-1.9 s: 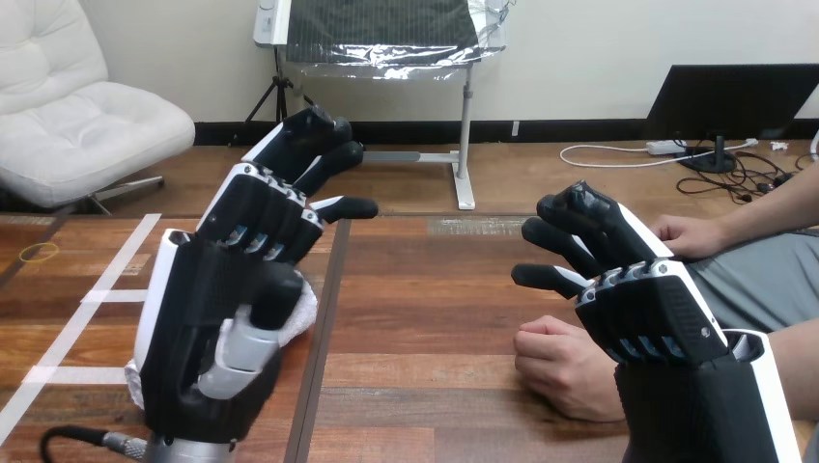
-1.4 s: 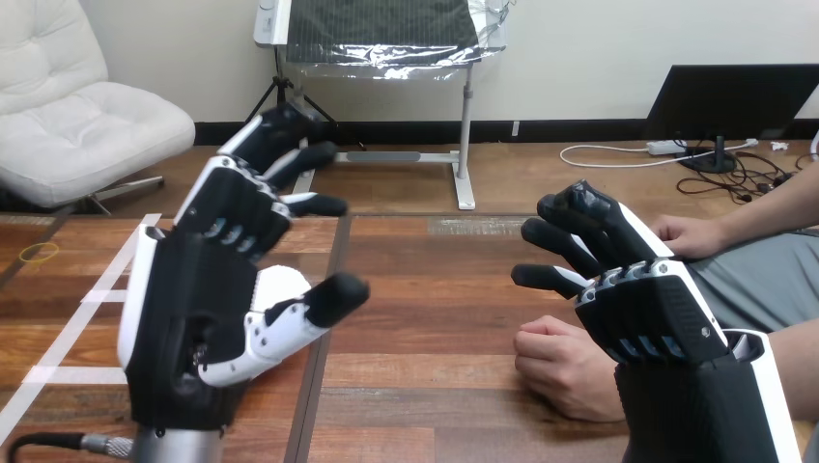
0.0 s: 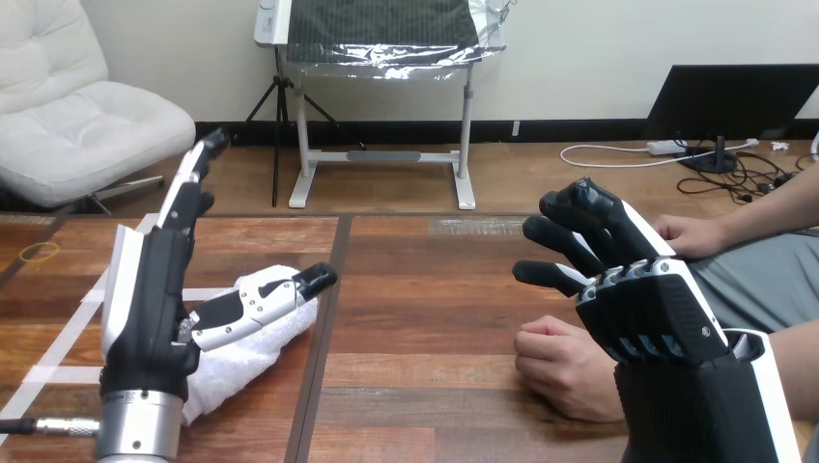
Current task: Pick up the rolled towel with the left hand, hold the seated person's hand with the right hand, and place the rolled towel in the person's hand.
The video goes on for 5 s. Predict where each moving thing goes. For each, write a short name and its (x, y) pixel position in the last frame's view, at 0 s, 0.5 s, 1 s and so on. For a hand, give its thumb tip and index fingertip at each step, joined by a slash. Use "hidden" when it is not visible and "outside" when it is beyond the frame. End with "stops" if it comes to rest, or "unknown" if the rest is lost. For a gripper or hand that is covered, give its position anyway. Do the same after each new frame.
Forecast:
left robot hand: (334, 272)/(224, 133) (321, 290)/(210, 166) (326, 315)/(221, 198) (329, 332)/(231, 218) (329, 339)/(238, 223) (329, 332)/(238, 214) (334, 324)/(236, 208) (334, 313)/(229, 200) (331, 302)/(222, 192) (329, 295)/(215, 185) (326, 295)/(211, 180)

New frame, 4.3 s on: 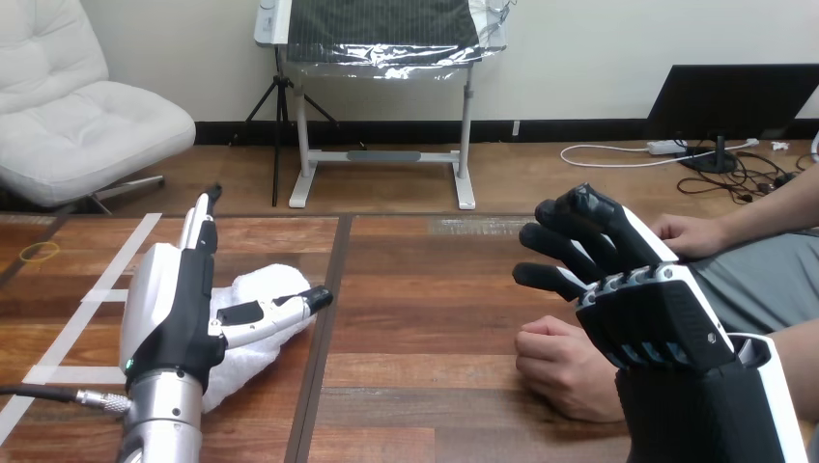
left robot hand: (330, 295)/(218, 187) (328, 294)/(212, 182) (324, 297)/(210, 178) (326, 302)/(219, 180) (334, 297)/(235, 173) (337, 296)/(246, 175) (336, 304)/(251, 190) (331, 312)/(251, 203) (326, 313)/(247, 209) (323, 313)/(247, 212) (322, 313)/(249, 216)

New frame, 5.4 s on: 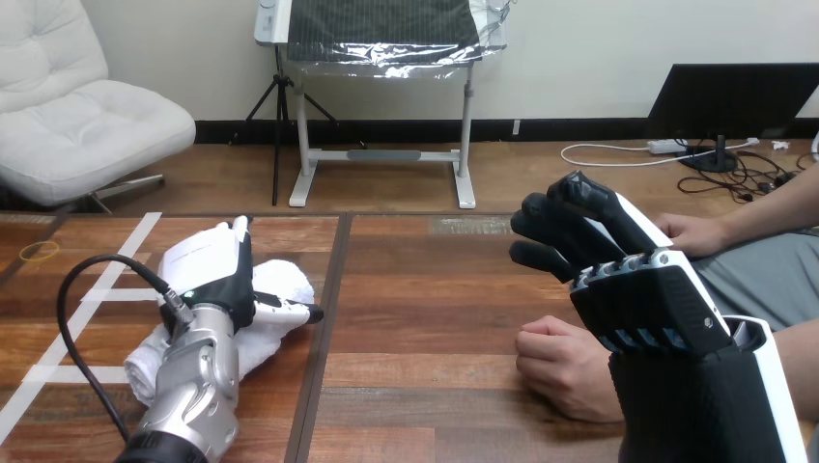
rolled white towel: (220, 334) (221, 332) (221, 333) (220, 337) (219, 341) (215, 340) (221, 334) (235, 336) (258, 346) (281, 348) (300, 340)
left robot hand: (321, 313)/(250, 219) (324, 319)/(260, 233) (324, 328)/(263, 246) (321, 339)/(262, 257) (319, 351)/(261, 269) (307, 354)/(260, 275) (312, 342)/(268, 263) (327, 334)/(282, 255) (349, 334)/(297, 256) (368, 327)/(307, 254) (385, 310)/(316, 240)
right robot hand: (718, 458)/(564, 180) (719, 458)/(566, 180) (720, 458)/(567, 180) (721, 458)/(568, 180) (722, 458)/(569, 179) (730, 458)/(575, 177) (742, 458)/(587, 174) (749, 449)/(595, 174) (720, 423)/(590, 183) (645, 393)/(581, 198) (598, 363)/(584, 203)

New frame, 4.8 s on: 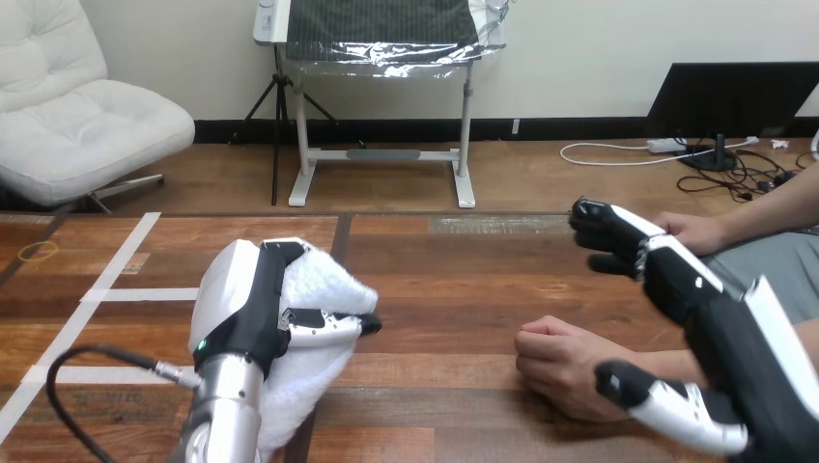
rolled white towel: (296, 349) (306, 327) (296, 270) (276, 199) (266, 162) (268, 168) (269, 171) stops
left robot hand: (379, 324)/(314, 253) (394, 290)/(320, 220) (387, 224)/(302, 146) (371, 147)/(278, 62) (364, 106)/(272, 17) (360, 109)/(273, 23) (359, 111)/(274, 27) stops
right robot hand: (600, 375)/(576, 207) (595, 345)/(595, 196) (610, 323)/(621, 178) (622, 317)/(632, 173) (629, 334)/(628, 193) (633, 372)/(622, 240) (639, 404)/(620, 278) (650, 425)/(626, 301) (665, 437)/(632, 312) (674, 439)/(634, 314) (675, 442)/(633, 321)

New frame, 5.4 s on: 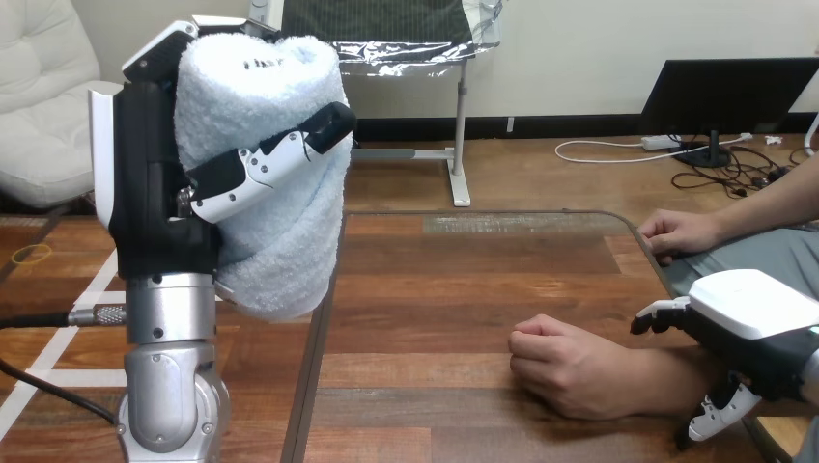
rolled white towel: (264, 175) (263, 175) (260, 173) (257, 172) (254, 172) (250, 171) (250, 172) (252, 173) (254, 170) (263, 169) (285, 181)
left robot hand: (352, 115)/(273, 32) (351, 114)/(271, 32) (349, 114)/(270, 31) (345, 113)/(267, 31) (342, 112)/(262, 31) (339, 111)/(258, 31) (338, 112)/(258, 31) (340, 113)/(260, 33) (340, 108)/(261, 31) (343, 102)/(269, 32) (360, 112)/(285, 49)
right robot hand: (676, 444)/(632, 327) (674, 444)/(633, 335) (672, 441)/(636, 343) (671, 437)/(639, 345) (670, 432)/(643, 347) (668, 428)/(647, 349) (665, 429)/(652, 349) (664, 430)/(655, 349) (661, 421)/(654, 341) (656, 405)/(656, 327) (647, 379)/(651, 300)
human hand on the left: (516, 326)/(514, 347) (511, 329)/(510, 351) (509, 331)/(508, 353) (508, 331)/(508, 353) (508, 331)/(508, 354) (508, 331)/(508, 354) (510, 331)/(509, 352) (513, 327)/(509, 349) (511, 322)/(504, 343) (505, 305)/(498, 328) (498, 268)/(468, 292)

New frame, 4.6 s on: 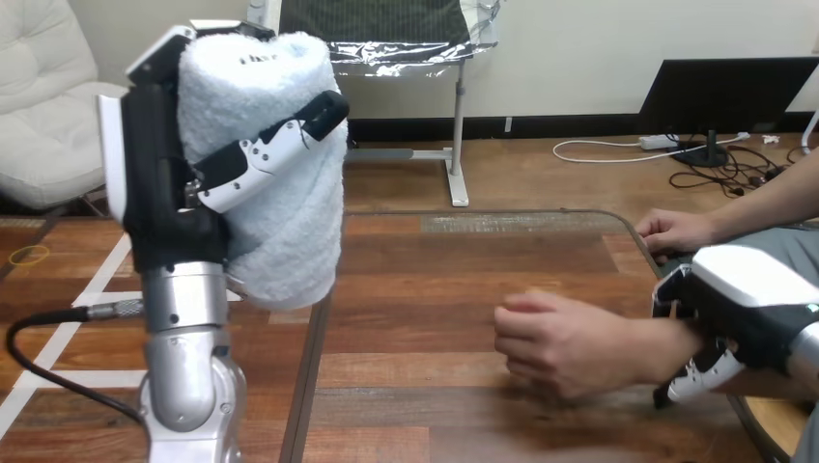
rolled white towel: (265, 169) (290, 184) (317, 193) (339, 202) (363, 216) (386, 228) (403, 225) (409, 223) (411, 225) (415, 230) (418, 234)
left robot hand: (344, 101)/(270, 32) (363, 115)/(289, 54) (382, 123)/(317, 69) (399, 131)/(341, 85) (418, 145)/(363, 104) (437, 156)/(384, 119) (450, 152)/(400, 116) (456, 151)/(406, 114) (455, 152)/(407, 117) (455, 156)/(408, 126) (456, 160)/(409, 134)
right robot hand: (655, 402)/(657, 324) (645, 373)/(650, 294) (637, 358)/(643, 277) (630, 350)/(635, 269) (623, 345)/(629, 265) (614, 341)/(621, 262) (600, 332)/(610, 254) (589, 327)/(599, 249) stops
human hand on the left: (504, 302)/(496, 325) (496, 260)/(461, 284) (487, 235)/(446, 268) (479, 226)/(436, 267) (471, 225)/(425, 268) (461, 228)/(413, 271) (452, 231)/(400, 265) (448, 235)/(391, 266) (448, 237)/(390, 267) (451, 241)/(396, 271) (454, 244)/(402, 275)

